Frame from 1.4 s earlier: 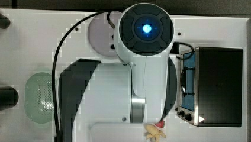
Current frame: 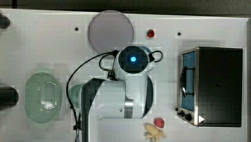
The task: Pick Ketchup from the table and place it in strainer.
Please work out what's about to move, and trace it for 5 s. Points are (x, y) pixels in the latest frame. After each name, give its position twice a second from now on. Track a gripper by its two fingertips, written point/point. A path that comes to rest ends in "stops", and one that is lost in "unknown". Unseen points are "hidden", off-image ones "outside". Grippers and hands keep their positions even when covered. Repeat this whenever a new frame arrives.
red ketchup bottle: hidden hidden hidden (121, 79) (121, 77) (121, 74) (106, 76) (78, 83) (50, 89) (42, 91) (43, 92)
gripper: (136, 82)/(116, 79) (132, 80)/(114, 83) (132, 77)/(115, 80) (130, 85)/(115, 88) (129, 84)/(118, 86) (131, 81)/(119, 84) (122, 79)/(107, 82) (79, 90)/(64, 92) (50, 98)/(35, 98) (48, 100)/(34, 99) (52, 99)/(33, 97)

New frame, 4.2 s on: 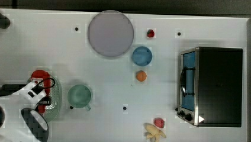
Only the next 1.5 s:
red ketchup bottle: (41, 91) (42, 91) (44, 92) (46, 93)
gripper: (47, 99)/(32, 99) (49, 99)/(34, 97) (53, 99)/(34, 97) (61, 94)/(40, 90)

